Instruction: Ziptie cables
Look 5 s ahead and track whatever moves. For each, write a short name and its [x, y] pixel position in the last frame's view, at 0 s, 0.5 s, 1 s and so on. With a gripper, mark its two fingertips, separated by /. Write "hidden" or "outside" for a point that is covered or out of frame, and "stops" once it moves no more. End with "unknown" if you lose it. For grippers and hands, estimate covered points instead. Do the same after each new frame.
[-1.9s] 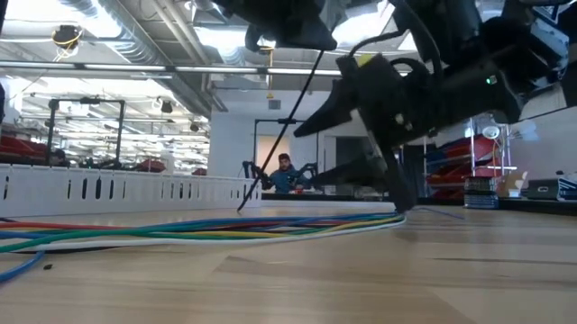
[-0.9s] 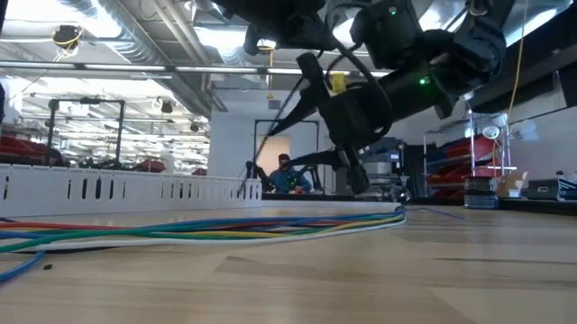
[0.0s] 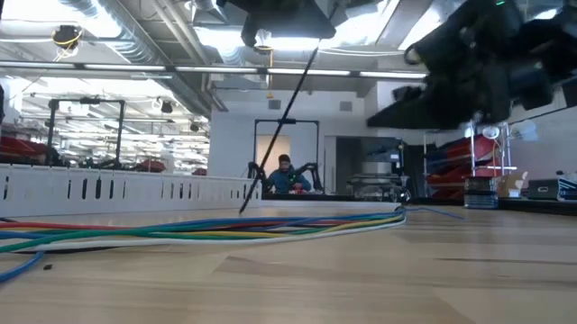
black zip tie: [290, 111] [335, 43] [330, 112] [325, 154] [323, 155] [323, 153] [330, 145] [345, 114] [361, 71] [369, 53] [369, 46]
robot's left gripper: [334, 37]/[334, 37] [350, 16]/[350, 16] [353, 71]/[353, 71] [342, 99]/[342, 99] [342, 99]/[342, 99] [342, 100]/[342, 100] [343, 98]/[343, 98] [347, 87]/[347, 87] [347, 70]/[347, 70] [356, 40]/[356, 40] [351, 35]/[351, 35]
robot's right gripper: [379, 121]/[367, 122] [387, 118]/[367, 127] [412, 162]/[377, 166] [402, 164]/[367, 148] [337, 198]/[310, 152] [307, 198]/[286, 157] [308, 183]/[307, 181] [343, 122]/[343, 122] [369, 25]/[369, 25] [399, 34]/[399, 34] [395, 28]/[395, 28]

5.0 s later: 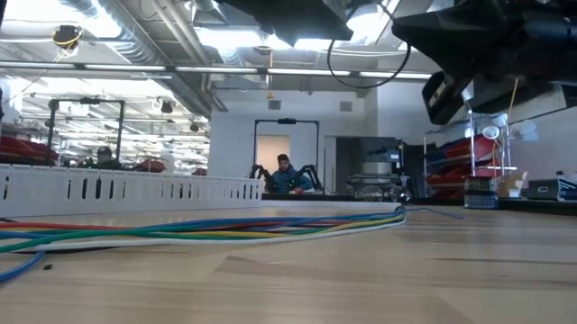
black zip tie: [369, 46] [369, 31] [370, 26] [370, 26] stops
robot's left gripper: [351, 35]/[351, 35] [357, 6]/[357, 6] [357, 11]/[357, 11] [357, 8]/[357, 8] [357, 11]/[357, 11] [354, 13]/[354, 13] stops
robot's right gripper: [395, 28]/[395, 28] [396, 11]/[396, 11] [393, 7]/[393, 7] [392, 9]/[392, 9] [393, 6]/[393, 6] [392, 9]/[392, 9] stops

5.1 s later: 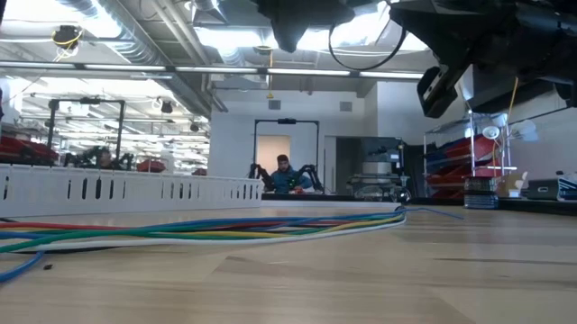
black zip tie: [367, 30] [352, 28] [352, 23] [353, 34] [350, 59] [347, 86] [341, 114] [340, 121] [337, 135] [349, 144] [359, 147]
robot's left gripper: [352, 16]/[352, 16] [352, 23]/[352, 23] [344, 28]/[344, 28] [353, 16]/[353, 16] [345, 42]/[345, 42] [327, 81]/[327, 81] [332, 104]/[332, 104] [334, 112]/[334, 112] [335, 132]/[335, 132] [335, 125]/[336, 134] [337, 128]/[341, 135]
robot's right gripper: [392, 12]/[392, 12] outside [369, 3]/[369, 3] outside [382, 25]/[382, 25] [376, 77]/[376, 77] [364, 103]/[364, 103] [356, 107]/[356, 107] [350, 124]/[350, 124] stops

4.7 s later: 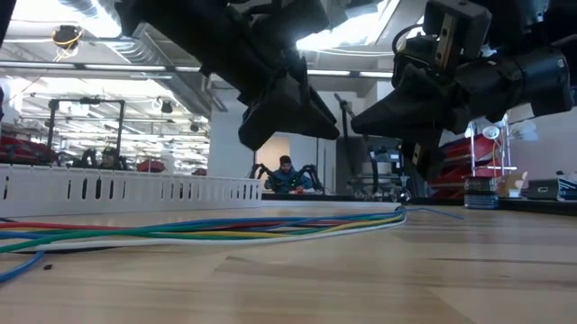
black zip tie: [358, 147] [359, 147] [361, 148] [365, 155] [368, 156] [379, 136] [375, 138] [379, 136] [372, 127] [363, 117] [354, 98]
robot's left gripper: [334, 124]/[336, 134] [347, 123]/[350, 128] [352, 117]/[352, 118] [349, 137]/[349, 137] [359, 132]/[359, 132] [365, 121]/[365, 121] [369, 112]/[369, 112] [369, 110]/[369, 110] [367, 114]/[367, 114] [366, 115]/[366, 115] [355, 132]/[355, 132]
robot's right gripper: [352, 126]/[352, 126] [352, 125]/[352, 125] [351, 121]/[351, 121] [351, 117]/[351, 117] [351, 117]/[351, 118] [365, 78]/[360, 97] [385, 52]/[375, 77] [356, 78]/[348, 103] [342, 84]/[342, 86] [345, 73]/[345, 73] [341, 47]/[341, 47]

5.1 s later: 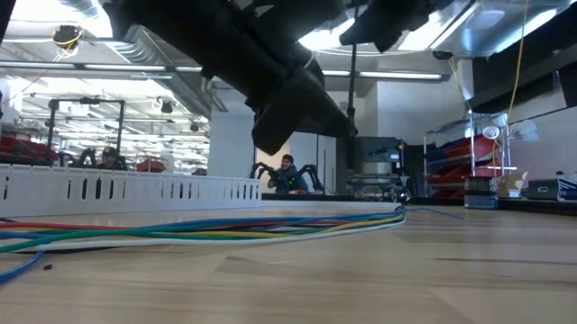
black zip tie: [352, 95] [355, 94] [357, 93] [361, 90] [367, 84] [378, 89] [387, 88] [394, 88] [405, 93] [418, 104] [427, 111]
robot's left gripper: [353, 135]/[353, 135] [349, 142]/[349, 142] [348, 142]/[348, 142] [349, 144]/[349, 144] [380, 115]/[380, 115] [391, 117]/[391, 117] [394, 112]/[394, 112] [393, 113]/[393, 113] [367, 122]/[379, 118] [384, 177]/[407, 170] [393, 225]/[411, 228]
robot's right gripper: [342, 39]/[342, 39] [363, 11]/[363, 11] [370, 7]/[370, 7] [401, 23]/[398, 30] [441, 99]/[432, 108] [412, 71]/[402, 91] [373, 78]/[363, 95] [378, 82]/[378, 83] [409, 126]/[409, 126] [415, 156]/[415, 156] [416, 158]/[416, 158]

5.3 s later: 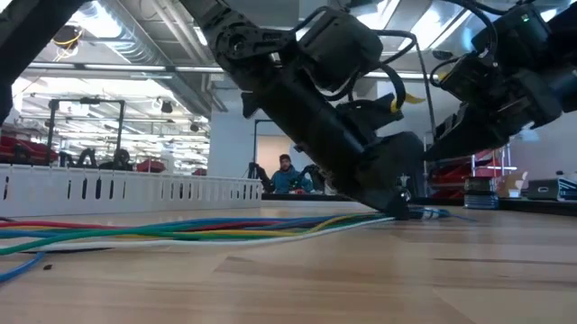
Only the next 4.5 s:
black zip tie: [428, 112] [432, 115] [436, 119] [434, 116] [435, 116] [440, 107] [444, 104] [446, 105] [432, 104] [418, 108]
multicolored cable bundle: [215, 230] [219, 227] [224, 224] [226, 222] [226, 222] [226, 222] [228, 221] [233, 220] [240, 217] [240, 219]
robot's left gripper: [397, 227]/[398, 227] [385, 212]/[385, 212] [398, 199]/[398, 199] [404, 190]/[404, 190] [408, 190]/[408, 190] [403, 193]/[403, 193] [414, 186]/[414, 186] [414, 186]/[414, 186] [424, 172]/[424, 172] [415, 174]/[423, 176]
robot's right gripper: [423, 156]/[423, 156] [450, 176]/[450, 176] [449, 180]/[449, 180] [437, 165]/[437, 165] [436, 174]/[436, 174] [437, 163]/[437, 163] [438, 157]/[438, 157] [441, 142]/[441, 142] [428, 148]/[428, 148] [413, 152]/[413, 152]

